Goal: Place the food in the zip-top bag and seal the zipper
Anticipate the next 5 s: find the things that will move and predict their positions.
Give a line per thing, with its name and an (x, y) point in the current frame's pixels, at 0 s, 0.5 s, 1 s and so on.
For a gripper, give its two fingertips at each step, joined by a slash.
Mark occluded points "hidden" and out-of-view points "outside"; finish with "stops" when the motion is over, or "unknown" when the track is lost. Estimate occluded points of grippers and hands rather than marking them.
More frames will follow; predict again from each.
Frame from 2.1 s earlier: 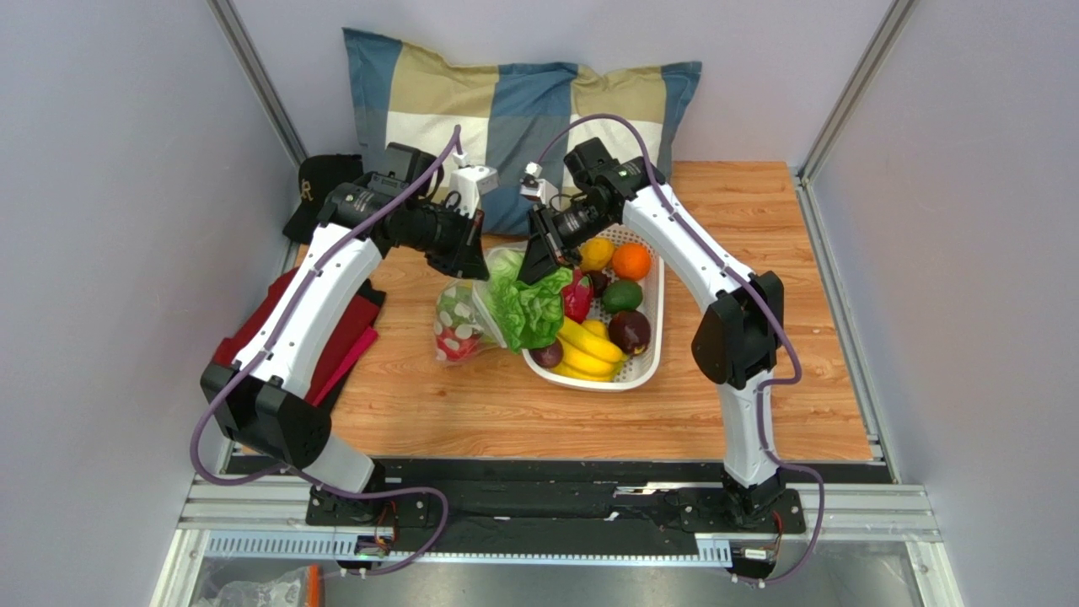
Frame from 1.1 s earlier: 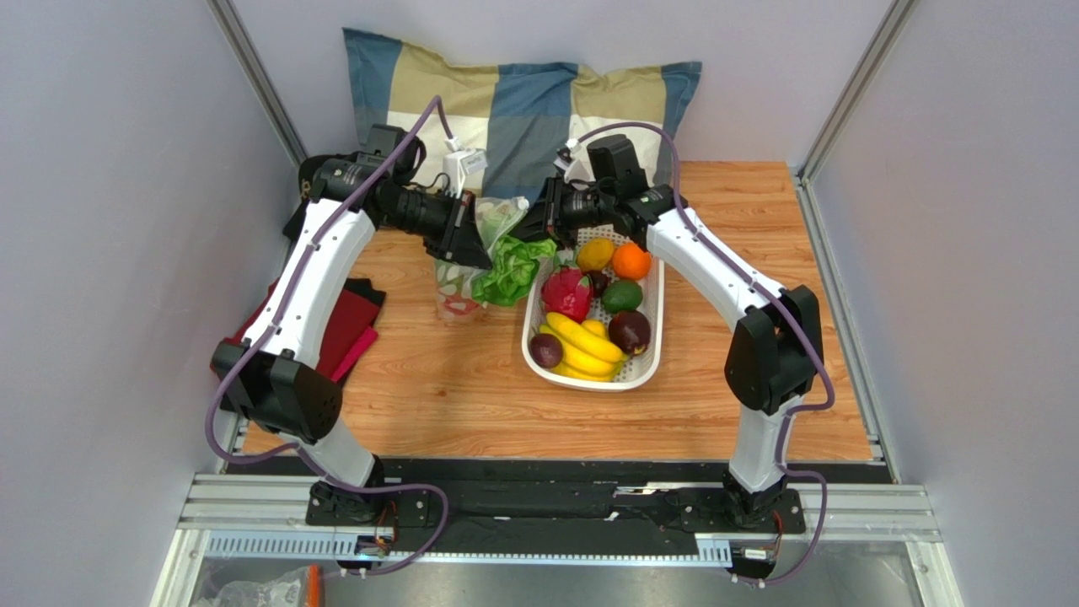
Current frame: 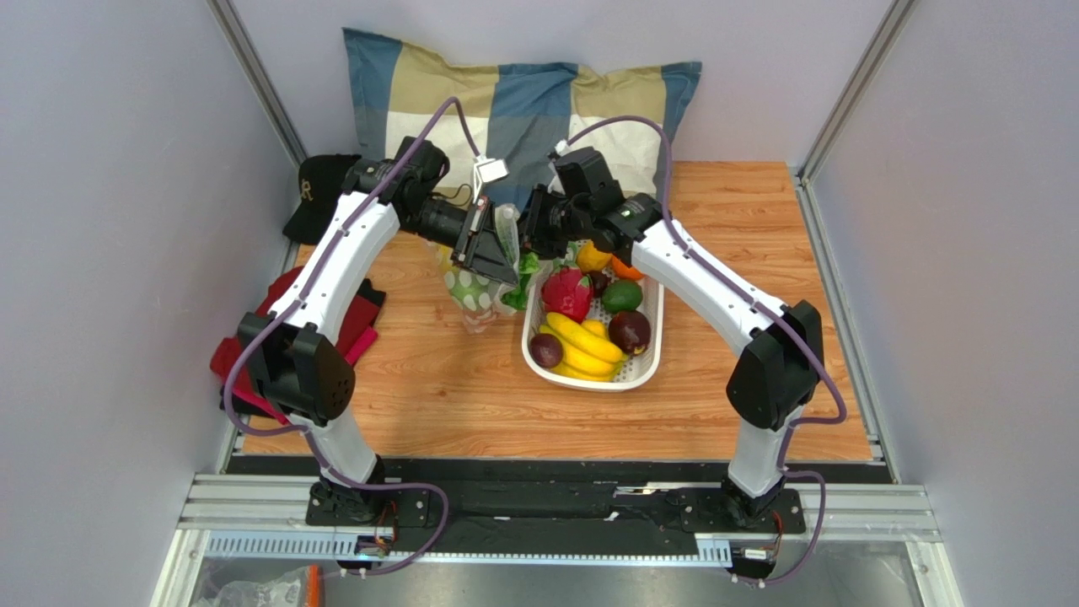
green lettuce: (514, 277) (519, 282) (518, 285) (509, 287) (501, 285) (499, 280) (501, 278) (501, 277) (497, 270) (489, 280) (490, 294)
polka-dot zip-top bag: (482, 273) (491, 282) (482, 288) (488, 290) (489, 292) (488, 294) (484, 297) (484, 300) (484, 302) (482, 307) (491, 312)
robot's left gripper: (521, 283)/(521, 283) (518, 268)/(518, 268) (511, 267)/(511, 267) (474, 262)/(488, 265) (481, 313)/(478, 340) (499, 316)/(486, 337) (486, 323)/(478, 332) (487, 328)/(487, 328) (507, 318)/(507, 318) (507, 307)/(507, 307) (511, 291)/(503, 318)
robot's right gripper: (504, 247)/(508, 249) (509, 259)/(514, 259) (505, 265)/(510, 264) (499, 264)/(503, 265) (498, 268)/(502, 270) (498, 270)/(502, 272) (500, 269)/(504, 272) (501, 269)/(505, 272) (499, 266)/(503, 269) (491, 274)/(497, 275) (488, 283)/(495, 282)

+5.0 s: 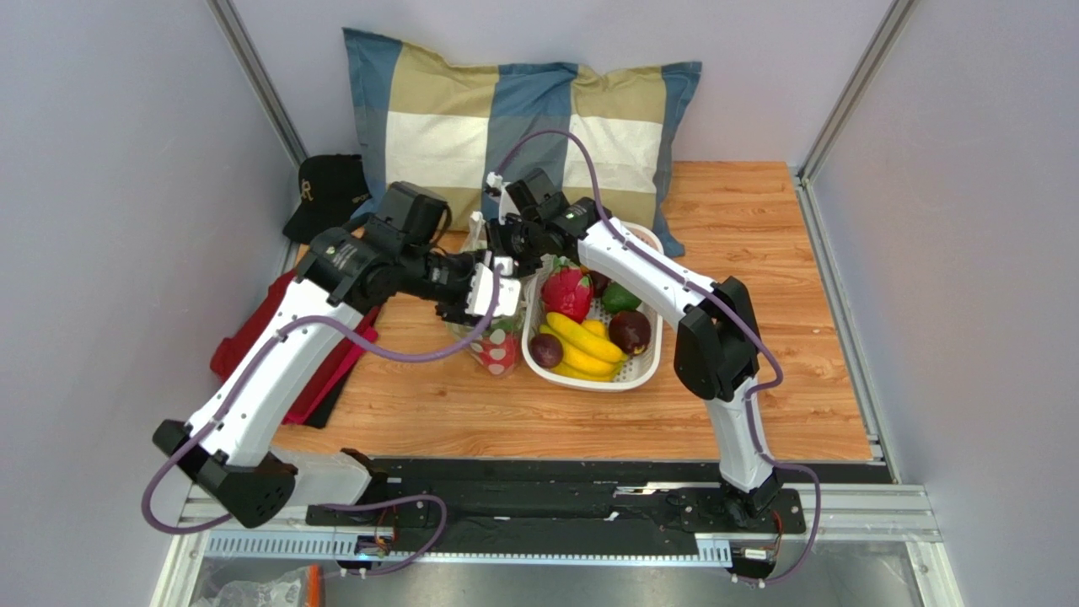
green lettuce: (491, 295) (474, 303) (467, 323) (465, 338) (462, 344) (462, 346) (467, 344) (467, 344) (469, 343) (478, 337) (480, 339)
polka-dot zip-top bag: (492, 312) (480, 317) (474, 330) (472, 341) (467, 344) (465, 346) (470, 344) stops
robot's left gripper: (508, 285)/(501, 315) (418, 224)/(432, 246) (411, 248)/(424, 269) (416, 291)/(424, 311) (422, 302)/(423, 304) (398, 279)/(408, 298) (384, 312)/(393, 337) (410, 321)/(415, 340) (416, 320)/(416, 320) (428, 320)/(428, 320) (431, 321)/(431, 321)
robot's right gripper: (487, 283)/(494, 281) (476, 297)/(479, 293) (473, 321)/(472, 314) (476, 337)/(473, 315) (468, 327)/(466, 292) (474, 322)/(473, 317) (485, 326)/(484, 321) (484, 325)/(484, 320) (479, 310)/(479, 282) (442, 287)/(441, 249) (426, 306)/(423, 281)

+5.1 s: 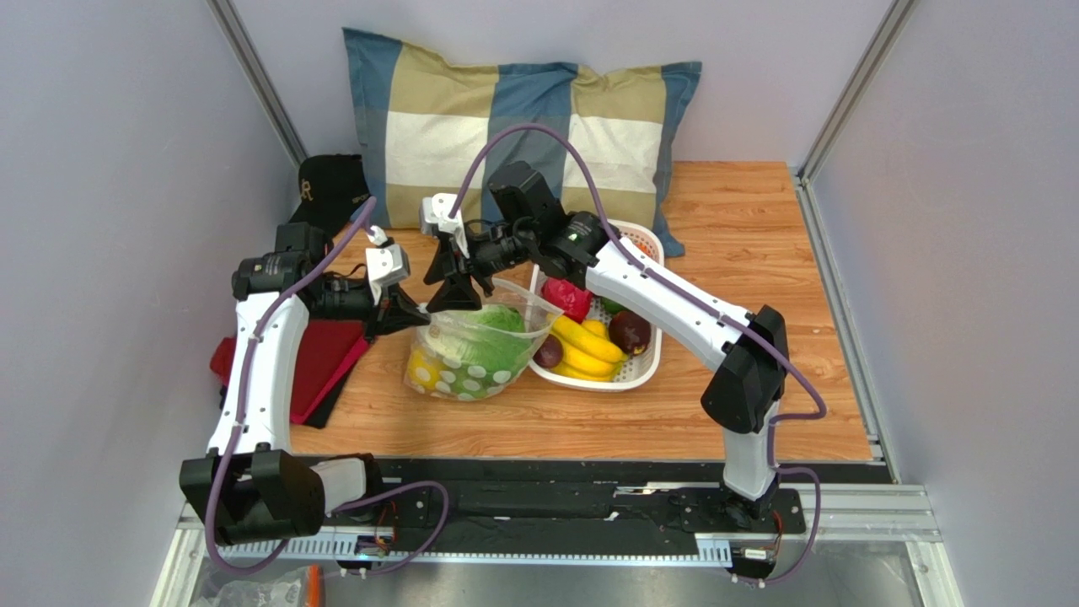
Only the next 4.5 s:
green lettuce: (480, 339) (482, 339) (481, 339) (471, 335) (465, 316) (456, 305) (451, 253) (456, 237) (457, 231) (469, 226)
polka-dot zip-top bag: (475, 342) (475, 342) (474, 342) (466, 340) (455, 323) (455, 310) (456, 260) (463, 245) (465, 244) (475, 238)
robot's left gripper: (431, 321)/(431, 321) (432, 319)/(432, 319) (428, 317)/(428, 317) (419, 303)/(419, 303) (406, 284)/(406, 284) (396, 273)/(396, 273) (391, 230)/(391, 230) (402, 207)/(402, 207) (401, 203)/(401, 203) (395, 200)/(426, 202)
robot's right gripper: (427, 309)/(424, 285) (425, 316)/(423, 300) (429, 307)/(429, 306) (471, 302)/(471, 301) (530, 294)/(530, 293) (552, 291)/(553, 290) (538, 233)/(538, 232) (543, 219)/(544, 219) (543, 218)/(544, 218) (545, 218)/(571, 195)

